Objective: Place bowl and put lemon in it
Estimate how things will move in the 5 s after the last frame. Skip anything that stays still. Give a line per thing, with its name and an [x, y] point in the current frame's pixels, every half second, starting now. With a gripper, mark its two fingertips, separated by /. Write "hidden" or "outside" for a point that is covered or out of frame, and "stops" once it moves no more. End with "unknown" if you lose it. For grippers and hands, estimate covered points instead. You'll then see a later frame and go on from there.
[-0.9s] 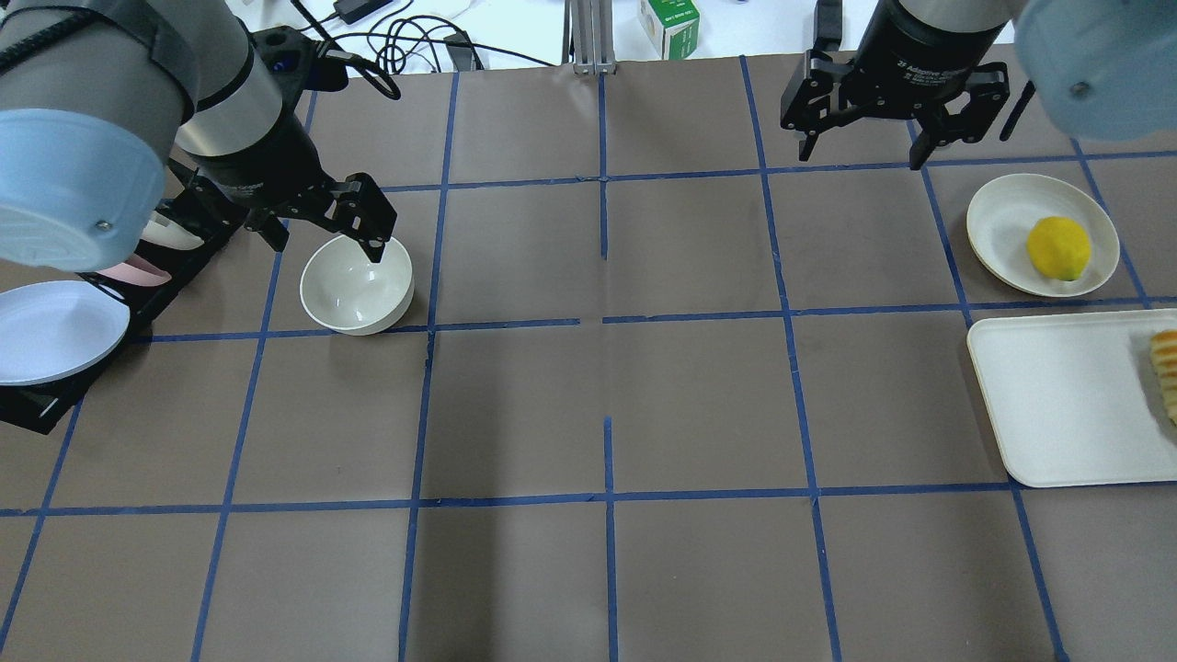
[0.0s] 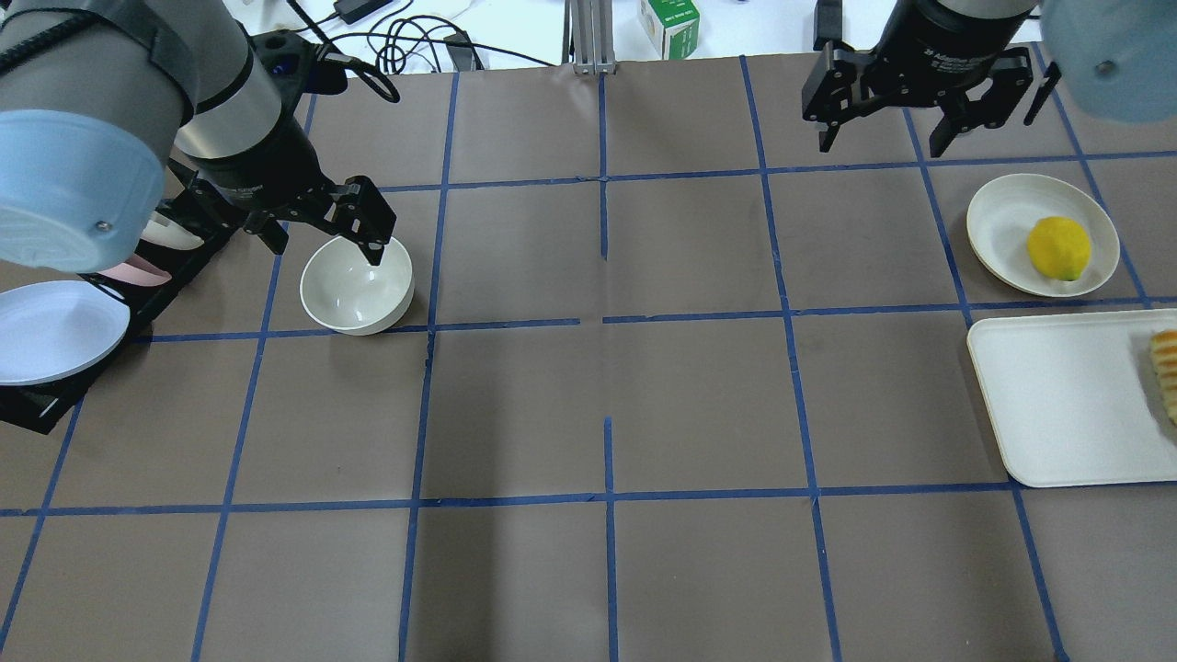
white bowl: [357, 283] [357, 283] [357, 283] [357, 283] [357, 283] [357, 283] [357, 283] [383, 254] [483, 240] [556, 280] [590, 301]
yellow lemon: [1057, 248] [1057, 248] [1057, 248] [1057, 248] [1057, 248] [1060, 249] [1067, 245] [1144, 196] hidden [931, 180] [903, 183]
robot's left gripper: [290, 249]/[377, 258] [286, 246]/[372, 254] [229, 237]/[314, 236] [209, 245]/[284, 243] [250, 264]/[314, 261] [276, 280]/[333, 281] [315, 291]/[332, 291] [342, 267]/[342, 267] [446, 258]/[446, 258] [533, 298]/[533, 298] [543, 322]/[543, 322]
robot's right gripper: [825, 146]/[925, 153] [1021, 133]/[1125, 134] [1153, 162]/outside [1124, 183]/outside [1049, 229]/[1112, 222] [1032, 252]/[1079, 248] [1054, 235]/[1092, 230] [1147, 191]/outside outside [1001, 184]/[1064, 182] [818, 189]/[880, 188]

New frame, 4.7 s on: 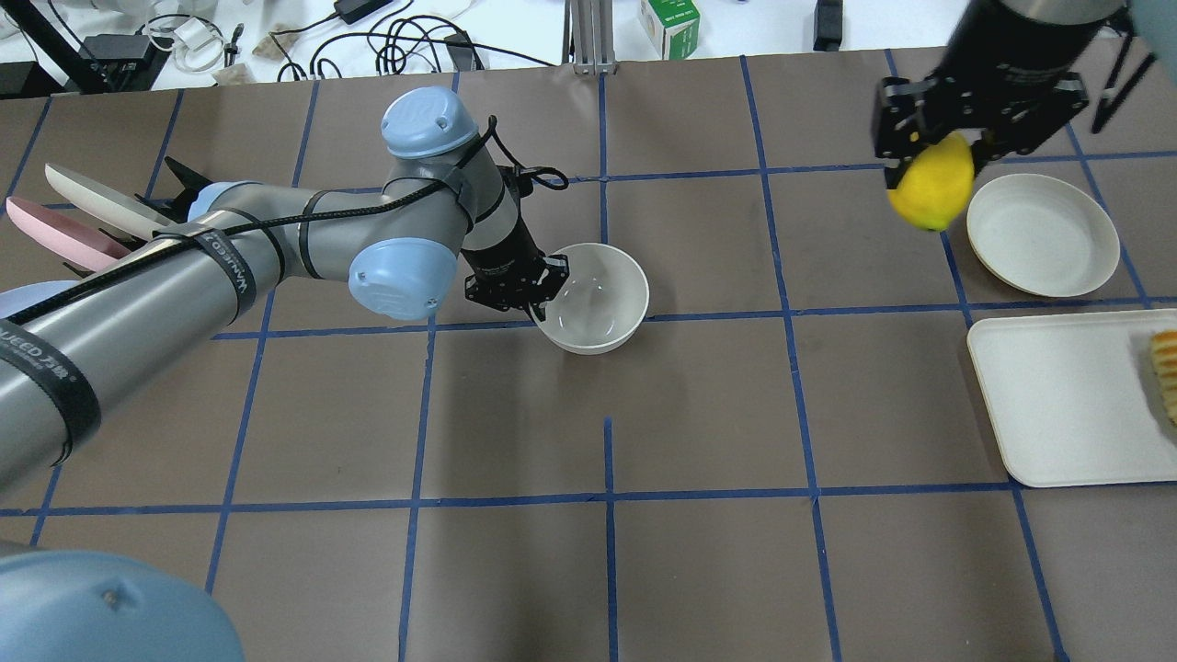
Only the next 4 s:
yellow lemon: [931, 180] [879, 186] [823, 195] [721, 229] [611, 274] [587, 313] stops
robot's left gripper: [540, 316]/[540, 316] [542, 324]/[548, 322] [487, 281]/[544, 267] [371, 228]/[448, 219] [310, 239]/[399, 233] [269, 248]/[363, 243] [250, 239]/[343, 235] [258, 235]/[351, 227] [263, 235]/[355, 227]
robot's right gripper: [894, 184]/[957, 183] [800, 191]/[861, 190] [792, 195]/[852, 194] [683, 231]/[734, 230] [574, 279]/[616, 281] [568, 317]/[607, 317] [557, 299]/[614, 301] [559, 249]/[639, 254] [590, 244]/[688, 248]

